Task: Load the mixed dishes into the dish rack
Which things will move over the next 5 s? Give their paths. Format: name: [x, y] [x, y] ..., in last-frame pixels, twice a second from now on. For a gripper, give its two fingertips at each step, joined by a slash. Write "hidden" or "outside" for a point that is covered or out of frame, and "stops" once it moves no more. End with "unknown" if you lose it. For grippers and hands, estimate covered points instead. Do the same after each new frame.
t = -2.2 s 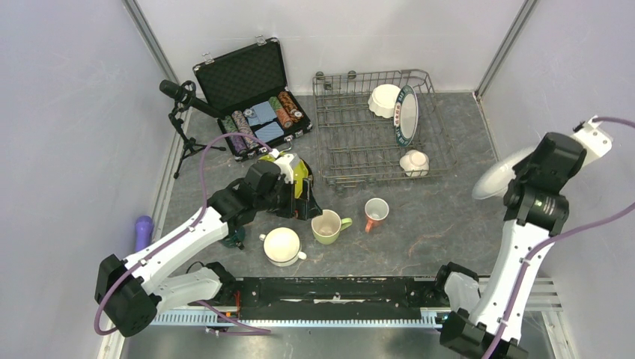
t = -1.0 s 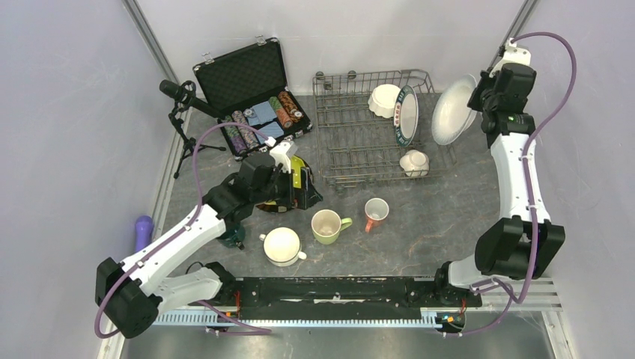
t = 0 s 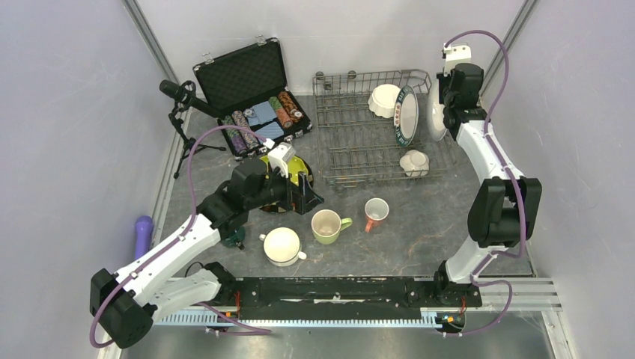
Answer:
robot's left gripper: [302, 190]/[323, 199] [303, 190]/[323, 199] [302, 190]/[323, 199] [302, 190]/[323, 199] [301, 192]/[322, 200] [280, 196]/[306, 198] [272, 202]/[293, 199] [253, 200]/[269, 186] [257, 197]/[268, 185] [259, 204]/[267, 194] [267, 198]/[267, 198]
robot's right gripper: [452, 85]/[452, 85] [451, 86]/[451, 86] [446, 90]/[446, 90] [436, 89]/[461, 87] [446, 72]/[480, 71] [425, 86]/[456, 83] [413, 92]/[442, 87] [409, 94]/[436, 88] [408, 95]/[435, 89] [407, 94]/[434, 89] [404, 96]/[430, 91]

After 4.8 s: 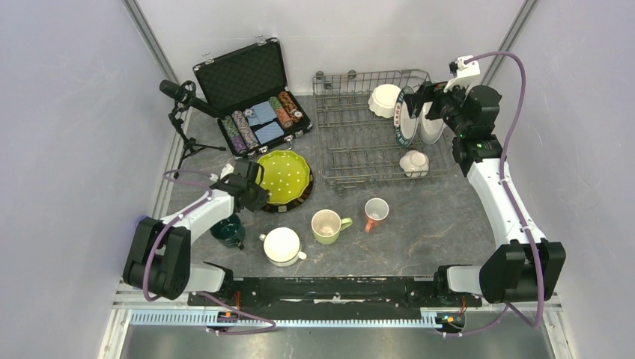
green polka-dot plate: [283, 177] [276, 174] [264, 156] [267, 137] [274, 135] [282, 134] [293, 133] [315, 125] [368, 112] [390, 109] [393, 110]
robot's left gripper: [266, 201]/[267, 199] [254, 194]/[254, 194] [237, 173]/[237, 173] [242, 153]/[242, 153] [249, 150]/[249, 150] [251, 143]/[251, 143] [262, 146]/[263, 145] [255, 137]/[272, 126] [265, 153]/[289, 150] [280, 158]/[304, 161] [281, 159]/[305, 162]
robot's right gripper: [406, 95]/[433, 90] [383, 98]/[404, 91] [315, 107]/[330, 99] [301, 115]/[308, 108] [295, 117]/[303, 110] [301, 121]/[306, 118] [317, 128]/[317, 128] [342, 116]/[342, 116] [394, 104]/[394, 104] [417, 97]/[417, 97] [409, 91]/[410, 91]

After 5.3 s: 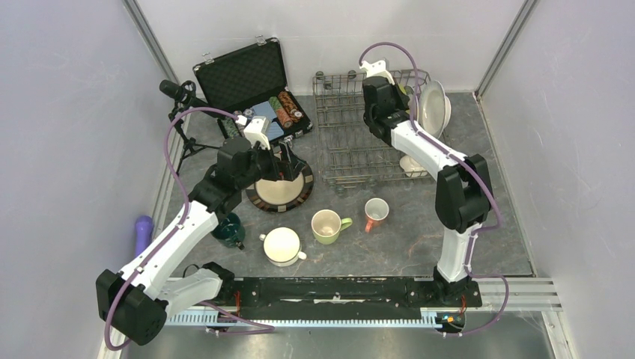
light green mug: [328, 226] [328, 226] [328, 226] [328, 226] [328, 226] [328, 226] [326, 227] [323, 228] [318, 167] [317, 128] [325, 128]
robot's left gripper: [281, 159]/[305, 162] [281, 159]/[304, 162] [280, 160]/[304, 163] [278, 161]/[303, 163] [302, 189]/[325, 198] [302, 204]/[321, 212] [304, 217]/[319, 224] [310, 224]/[310, 224] [302, 157]/[302, 157] [304, 133]/[304, 133] [322, 134]/[322, 134]
robot's right gripper: [408, 97]/[408, 97] [404, 101]/[404, 101] [399, 105]/[402, 104] [389, 101]/[410, 96] [387, 94]/[415, 89] [379, 99]/[406, 92] [377, 101]/[404, 94] [372, 102]/[397, 95] [348, 109]/[370, 97] [359, 137]/[378, 124] [346, 152]/[353, 131]

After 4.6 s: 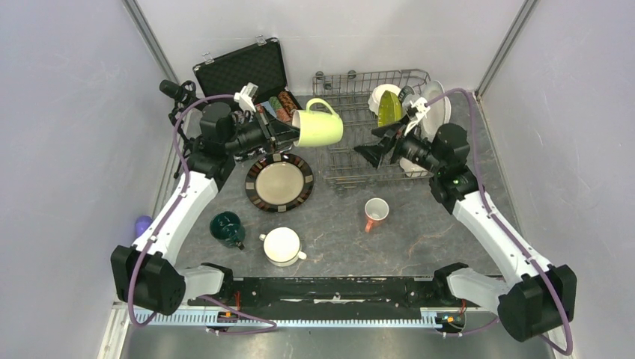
light green mug: [319, 126] [327, 129] [335, 132] [341, 133] [343, 130] hidden hidden hidden hidden [353, 100] [371, 141]
robot's left gripper: [306, 133]/[306, 133] [327, 137]/[327, 137] [333, 143]/[333, 143] [332, 145]/[333, 140] [302, 152]/[311, 137] [277, 171]/[296, 159] [272, 174]/[292, 164] [271, 176]/[292, 166] [271, 176]/[292, 166] [279, 181]/[300, 173] [298, 194]/[321, 192]
robot's right gripper: [356, 146]/[372, 131] [341, 151]/[347, 131] [339, 148]/[340, 131] [337, 147]/[338, 134] [346, 126]/[361, 121] [348, 102]/[371, 98] [350, 103]/[371, 99] [350, 104]/[371, 100] [349, 105]/[370, 102] [348, 108]/[370, 100] [365, 150]/[387, 139]

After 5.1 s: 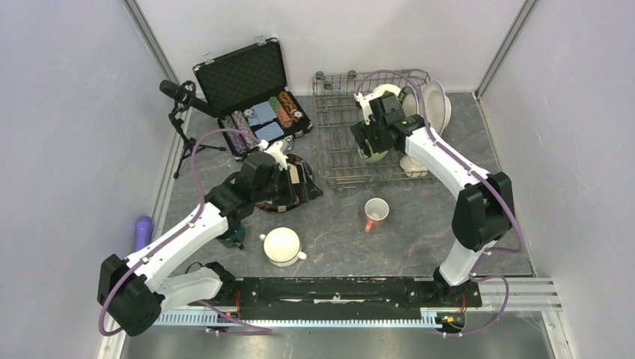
light green mug: [374, 148] [380, 156] [386, 165] stops
orange mug: [376, 213] [376, 213] [376, 213] [376, 213] [376, 213] [376, 213] [376, 213] [377, 214] [375, 219] [354, 196] [339, 178]
robot's left gripper: [299, 195]/[321, 192] [297, 194]/[320, 191] [291, 196]/[314, 194] [280, 198]/[306, 196] [264, 203]/[291, 200] [264, 217]/[291, 214] [279, 213]/[304, 211] [281, 213]/[305, 211] [288, 214]/[311, 212] [312, 184]/[323, 177] [324, 172]/[328, 163]
robot's right gripper: [365, 152]/[387, 141] [371, 169]/[389, 156] [381, 169]/[398, 155] [377, 169]/[396, 154] [379, 153]/[402, 139] [366, 171]/[388, 158] [384, 201]/[401, 196] [380, 207]/[389, 205] [384, 212]/[384, 212] [359, 183]/[359, 183] [351, 168]/[351, 168]

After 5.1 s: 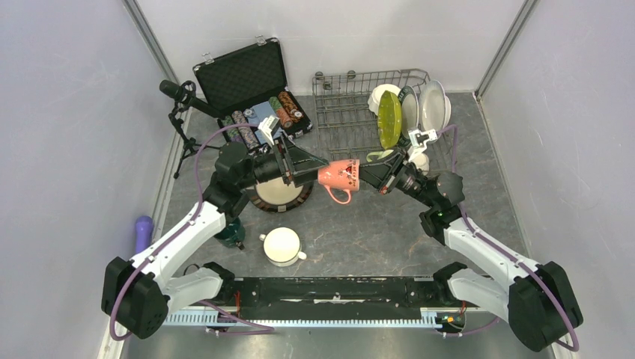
orange mug: [339, 178] [337, 176] [339, 174] [336, 163] [339, 122] [337, 103] [332, 109] hidden [331, 107] stops
robot's left gripper: [326, 172]/[328, 163] [335, 179]/[335, 169] [337, 178]/[337, 170] [331, 167]/[334, 160] [327, 123]/[340, 118] [330, 99]/[345, 101] [325, 104]/[339, 109] [325, 98]/[339, 103] [324, 98]/[340, 104] [321, 90]/[342, 97] [321, 89]/[342, 96]
robot's right gripper: [350, 167]/[350, 167] [349, 166]/[349, 166] [349, 164]/[349, 164] [357, 163]/[360, 158] [380, 157]/[392, 156] [384, 155]/[399, 154] [381, 155]/[396, 154] [380, 156]/[395, 155] stops

